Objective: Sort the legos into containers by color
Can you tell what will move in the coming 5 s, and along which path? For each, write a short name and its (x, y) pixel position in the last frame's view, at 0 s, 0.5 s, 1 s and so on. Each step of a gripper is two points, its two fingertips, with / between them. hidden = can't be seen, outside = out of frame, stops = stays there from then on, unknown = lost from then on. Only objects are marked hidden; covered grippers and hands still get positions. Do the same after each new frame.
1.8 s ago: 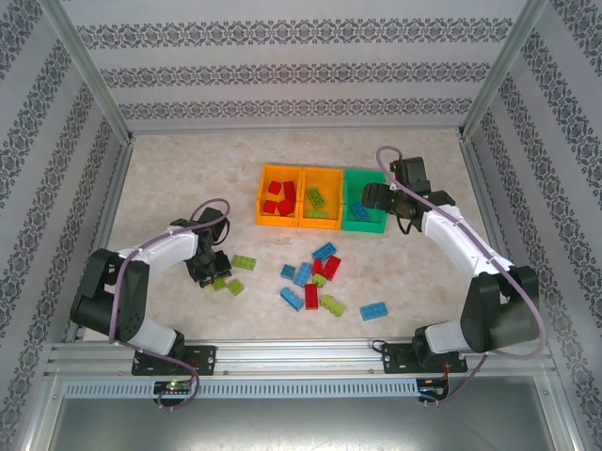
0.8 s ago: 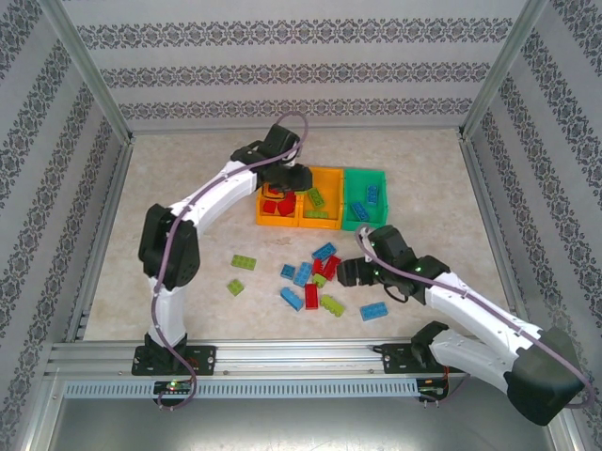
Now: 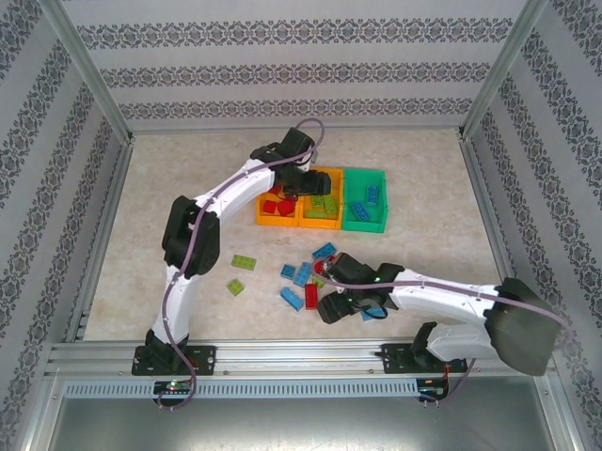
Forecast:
robot's left gripper: (305, 192)/(325, 191) (276, 195)/(307, 195) (246, 223)/(278, 222) (222, 267)/(254, 261) (216, 305)/(245, 288) (223, 300)/(246, 287) (231, 290)/(241, 284) (253, 247)/(263, 244) (307, 195)/(315, 193) (319, 189)/(333, 188) (310, 192)/(334, 190)
robot's right gripper: (326, 312)/(347, 301) (330, 299)/(336, 295) (343, 236)/(349, 236) (321, 186)/(328, 188) (316, 189)/(327, 192) (317, 187)/(333, 191) (337, 194)/(354, 199) (358, 225)/(376, 230) (367, 250)/(386, 257) (364, 284)/(391, 292) (358, 305)/(391, 306)

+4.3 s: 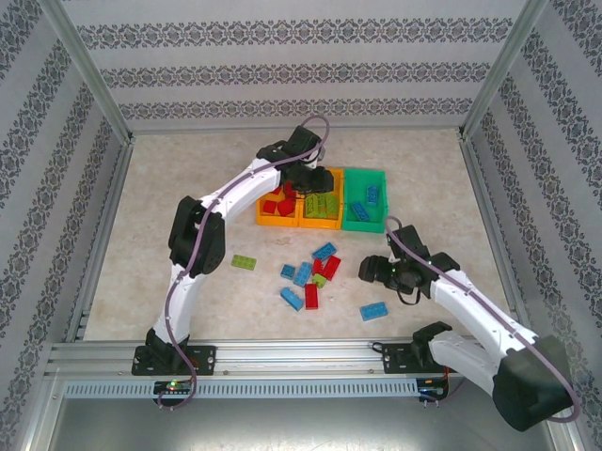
wide blue lego brick: (373, 311) (373, 311) (373, 311) (373, 311) (372, 312) (366, 310) (360, 309) (356, 297) (361, 246) (364, 209) (365, 196)
robot's left gripper: (319, 190)/(329, 189) (315, 191)/(335, 190) (305, 187)/(335, 184) (302, 190)/(331, 187) (299, 191)/(328, 188) (292, 194)/(321, 190) (290, 197)/(319, 192) (283, 201)/(312, 196) (258, 215)/(288, 211) (254, 246)/(285, 247) (265, 266)/(292, 270)
robot's right gripper: (365, 273)/(390, 281) (359, 301)/(390, 305) (358, 307)/(388, 306) (362, 314)/(390, 311) (358, 313)/(384, 310) (343, 304)/(369, 302) (341, 306)/(372, 301) (345, 306)/(365, 302) (353, 239)/(372, 244) (356, 192)/(374, 200) (359, 187)/(380, 195)

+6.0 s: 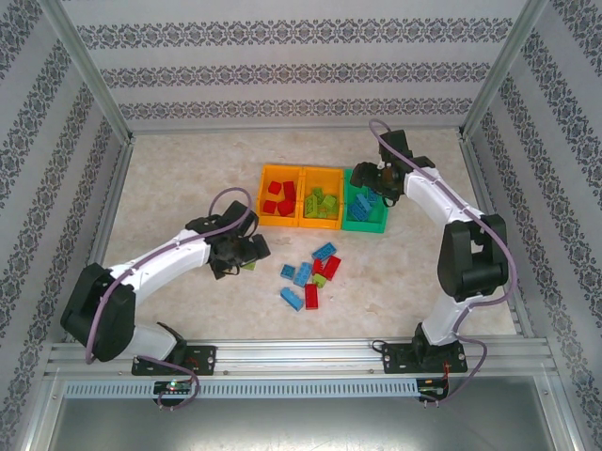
wide green lego brick: (244, 262) (243, 263) (242, 265) (240, 266) hidden hidden (326, 209) stops
robot's left gripper: (231, 268)/(261, 255) (238, 272)/(260, 251) (240, 277)/(252, 262) (239, 276)/(247, 267) (253, 259)/(262, 250) (289, 217)/(300, 212) (311, 207)/(324, 206) (302, 201)/(329, 199) (264, 207)/(294, 199) (257, 212)/(286, 200) (251, 214)/(279, 201)
robot's right gripper: (358, 181)/(382, 190) (355, 182)/(379, 191) (369, 184)/(393, 194) (375, 185)/(399, 196) (376, 191)/(400, 201) (377, 199)/(402, 209) (357, 223)/(382, 228) (318, 266)/(341, 256) (307, 276)/(325, 257) (313, 276)/(324, 259) (313, 273)/(320, 262)

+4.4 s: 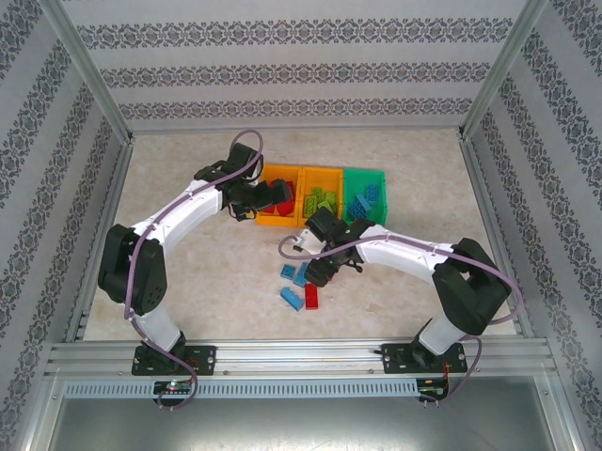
robot's left gripper: (257, 211)/(286, 200) (252, 215)/(280, 202) (247, 217)/(275, 203) (236, 221)/(263, 206) (224, 227)/(252, 212) (229, 238)/(259, 228) (242, 256)/(274, 256) (243, 255)/(275, 255) (243, 255)/(275, 254) (244, 252)/(275, 251) (253, 252)/(285, 253)
robot's right gripper: (313, 277)/(325, 259) (312, 275)/(320, 262) (314, 269)/(319, 261) (300, 241)/(307, 233) (280, 197)/(289, 193) (273, 190)/(294, 187) (306, 219)/(332, 211) (315, 252)/(341, 241) (311, 256)/(334, 244) (317, 252)/(334, 243) (358, 201)/(378, 201)

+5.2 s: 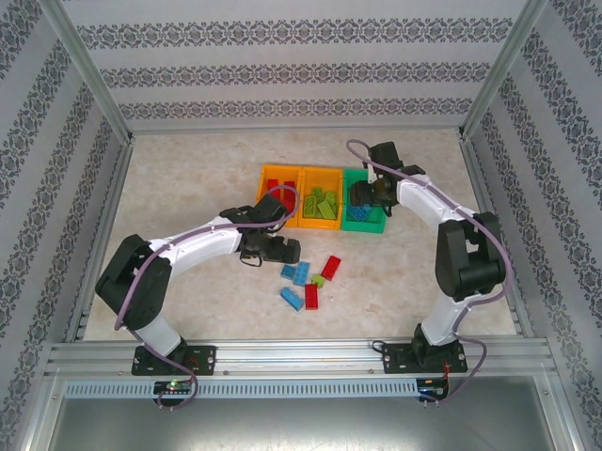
long red lego brick: (331, 268) (331, 268) (331, 268) (331, 268) (327, 264) hidden hidden hidden (277, 194) stops
narrow blue lego brick: (292, 299) (292, 299) (292, 299) (292, 299) (292, 299) (292, 299) (292, 299) (292, 297) (293, 287) stops
robot's left gripper: (261, 254)/(292, 257) (265, 254)/(296, 259) (294, 237)/(322, 249) (314, 262)/(335, 276) (322, 264)/(329, 269) (273, 195)/(283, 197) (268, 192)/(285, 194) (254, 199)/(286, 201) (248, 215)/(280, 216) (247, 219)/(278, 220) (245, 223)/(276, 223)
robot's right gripper: (357, 199)/(376, 198) (354, 201)/(383, 202) (360, 233)/(388, 241) (386, 231)/(414, 245) (387, 235)/(415, 248) (358, 257)/(386, 263) (327, 295)/(352, 292) (298, 304)/(317, 299) (310, 288)/(328, 286) (313, 292)/(335, 290) (310, 297)/(332, 295)

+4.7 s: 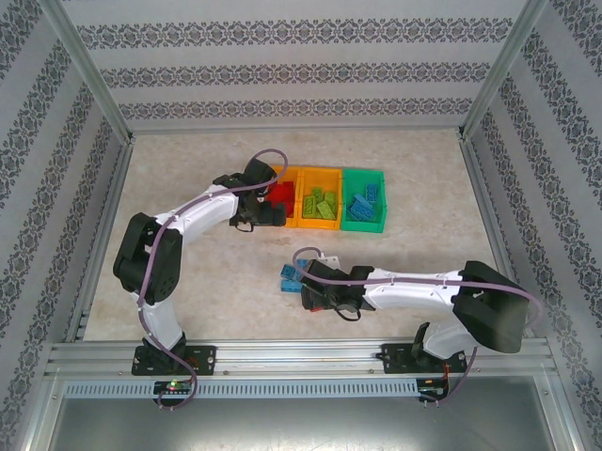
long red lego brick: (316, 299) (311, 300) hidden hidden (293, 188) (288, 191) (287, 194) (287, 194) (287, 194) hidden hidden
robot's left gripper: (246, 220)/(277, 220) (245, 223)/(276, 223) (244, 222)/(276, 222) (241, 219)/(273, 217) (242, 244)/(274, 246) (265, 263)/(295, 268) (279, 278)/(311, 285) (281, 285)/(302, 289) (276, 282)/(297, 286) (312, 236)/(333, 242) (345, 198)/(364, 204)
robot's right gripper: (310, 296)/(332, 294) (308, 299)/(327, 296) (312, 301)/(320, 299) (317, 243)/(325, 243) (290, 187)/(296, 188) (280, 182)/(292, 185) (288, 185)/(304, 189) (306, 185)/(323, 190) (334, 191)/(352, 197) (371, 226)/(390, 234) (372, 247)/(391, 257)

